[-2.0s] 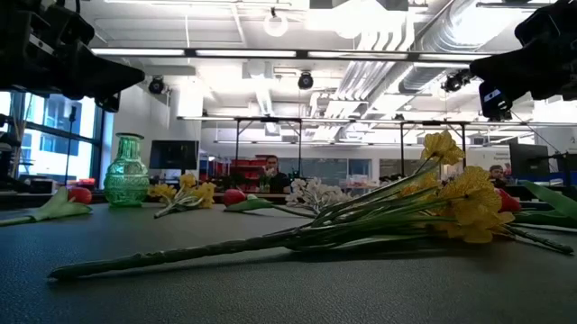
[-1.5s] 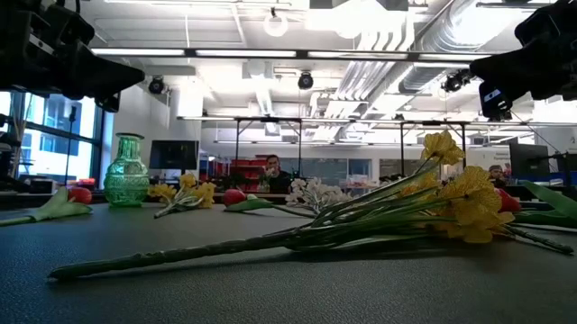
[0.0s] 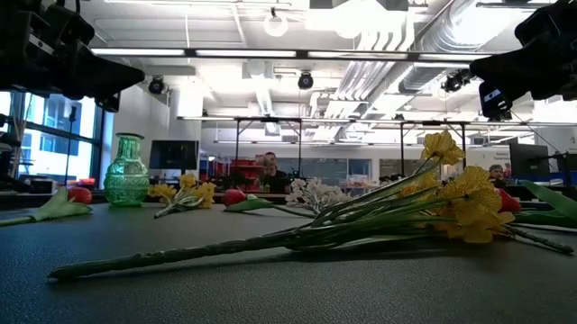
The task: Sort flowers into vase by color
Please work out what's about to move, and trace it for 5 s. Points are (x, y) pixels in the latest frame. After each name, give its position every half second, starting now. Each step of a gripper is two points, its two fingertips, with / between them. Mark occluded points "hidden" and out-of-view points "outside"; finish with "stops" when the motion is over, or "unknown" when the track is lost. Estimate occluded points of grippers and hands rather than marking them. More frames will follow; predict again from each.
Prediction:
red tulip: (544, 207) (544, 207) (544, 207) (544, 207) (544, 207) (544, 207) (532, 193) (461, 137) (311, 33) (180, 101) (191, 185)
left gripper: (144, 73)/(143, 78) (144, 73)/(143, 78) (145, 69)/(144, 75) (145, 65)/(144, 71) (144, 59)/(143, 65) (143, 53)/(142, 59) stops
right gripper: (470, 65)/(472, 71) (469, 54)/(470, 60) (440, 66)/(440, 75) (411, 78)/(410, 91) (464, 124)/(467, 134) (537, 178)/(545, 183) (566, 197)/(575, 200) (493, 148)/(500, 152) (310, 34)/(315, 40) (195, 78)/(197, 85) (206, 151)/(212, 158)

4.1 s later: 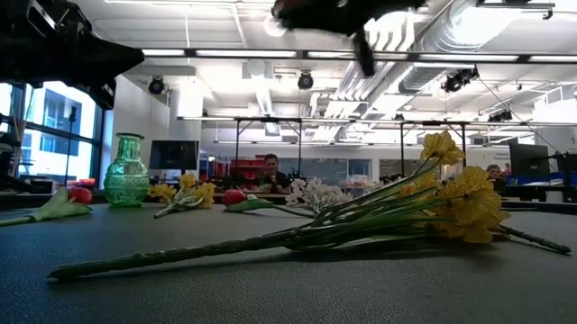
red tulip: (281, 13) (182, 118) (199, 188) (225, 200) (210, 212) stops
left gripper: (143, 52)/(143, 59) (143, 52)/(143, 59) (141, 49)/(140, 56) (132, 39)/(131, 46) (125, 35)/(124, 42) (109, 27)/(106, 34) outside outside outside outside outside
right gripper: (273, 11)/(278, 18) (197, 93)/(200, 99) (210, 158)/(216, 167) (222, 186)/(231, 201) (229, 181)/(260, 193) (230, 111)/(254, 127) (230, 108)/(255, 122) (231, 105)/(255, 116) (232, 102)/(255, 111) stops

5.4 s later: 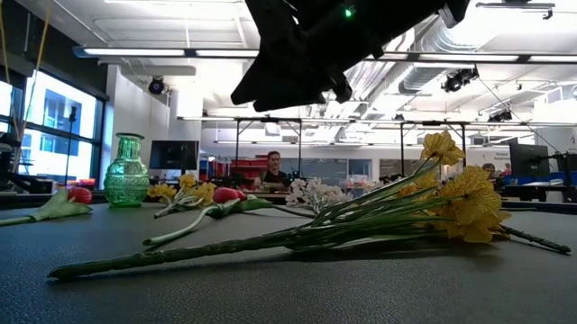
red tulip with pale leaves: (50, 209) (50, 209) (50, 209) (58, 211) (63, 214) (64, 217) stops
yellow glass vase: hidden hidden hidden hidden (5, 164) (13, 162) (15, 162) (16, 162) (16, 162) (13, 162) (20, 108)
left gripper: outside outside outside outside outside (20, 77)/(0, 77) (25, 81)/(0, 79) (42, 82)/(0, 79) (46, 80)/(0, 79) (37, 84)/(0, 78) (61, 32)/(24, 19)
right gripper: (233, 101)/(255, 109) (227, 94)/(250, 103) (223, 90)/(245, 100) (215, 87)/(236, 102) (211, 81)/(234, 100) (208, 76)/(231, 96) (206, 73)/(229, 94) outside outside outside outside

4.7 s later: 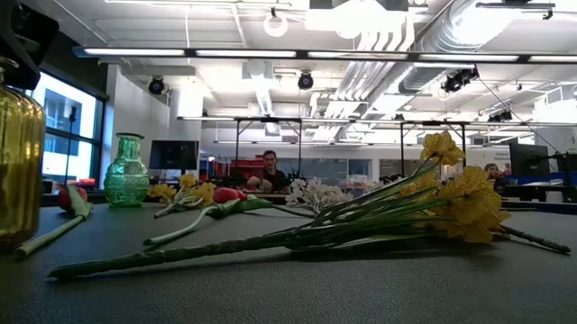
yellow glass vase: (12, 162) (85, 79) (359, 45) (492, 93) hidden hidden hidden hidden hidden hidden hidden
left gripper: (32, 86)/(0, 77) (113, 16)/(86, 1) (314, 28)/(332, 10) (478, 36)/(479, 35) outside outside outside (222, 76)/(217, 83) (154, 116)/(144, 123) (148, 139)/(131, 146) (150, 136)/(133, 140)
right gripper: outside outside outside outside outside outside outside outside (386, 131)/(411, 147) (412, 189)/(449, 198) (415, 206)/(445, 214)

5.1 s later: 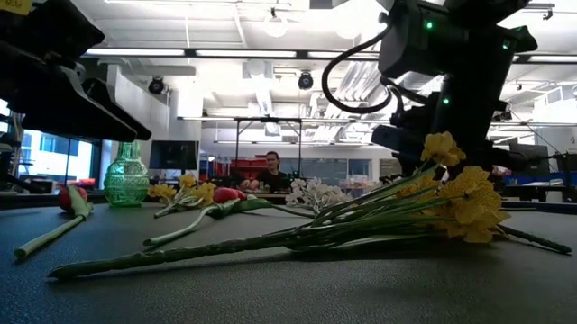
white flower bunch: (446, 212) (440, 205) (398, 97) hidden hidden hidden hidden hidden hidden hidden (434, 7)
left gripper: (151, 135)/(133, 139) (154, 127)/(149, 131) (160, 89)/(156, 95) (163, 78)/(160, 86) (163, 75)/(160, 81) (163, 75)/(160, 81) (163, 75)/(160, 81) (164, 75)/(161, 81) (165, 75)/(163, 82) (164, 75)/(161, 82) (164, 70)/(160, 78)
right gripper: (417, 209)/(444, 216) (429, 207)/(435, 211) (398, 108)/(408, 113) outside outside outside outside outside outside outside outside

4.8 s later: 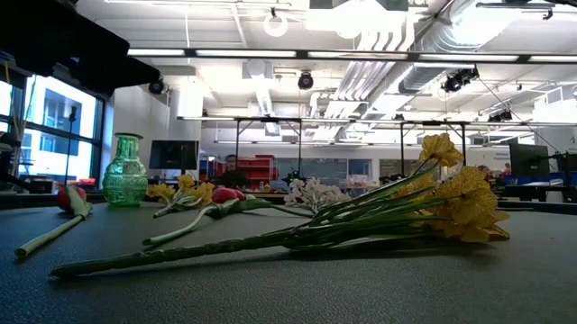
red tulip: (207, 214) (207, 214) (207, 214) (207, 214) (205, 214) (194, 212) (188, 211) stops
white flower bunch: (442, 7) (422, 6) (415, 5) stops
yellow flower bunch: (352, 221) (352, 221) (352, 221) (352, 221) (353, 216) (277, 138) hidden hidden hidden hidden hidden
left gripper: (160, 73)/(158, 80) (168, 65)/(162, 75) (209, 122)/(201, 134) (281, 202)/(270, 214) (281, 234)/(272, 246) (197, 161)/(188, 172) outside outside outside outside outside

